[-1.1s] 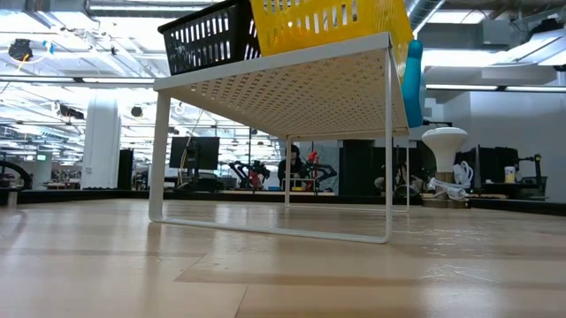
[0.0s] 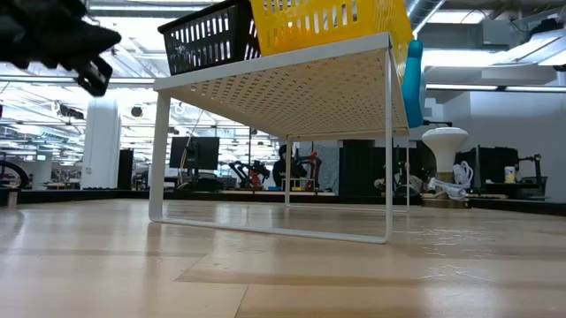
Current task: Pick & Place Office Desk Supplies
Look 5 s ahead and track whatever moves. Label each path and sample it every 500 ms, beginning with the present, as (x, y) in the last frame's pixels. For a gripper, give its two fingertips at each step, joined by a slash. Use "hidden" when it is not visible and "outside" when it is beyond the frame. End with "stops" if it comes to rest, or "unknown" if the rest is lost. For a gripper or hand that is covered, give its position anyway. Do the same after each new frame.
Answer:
robot's left gripper: (119, 34)/(118, 34) (127, 61)/(126, 61) (135, 70)/(135, 69) (137, 81)/(137, 81) (149, 84)/(149, 83) (150, 87)/(150, 86) stops
robot's right gripper: outside outside outside outside outside outside outside (423, 30)/(423, 30) (437, 72)/(437, 72) (449, 91)/(449, 91) (443, 111)/(443, 111)

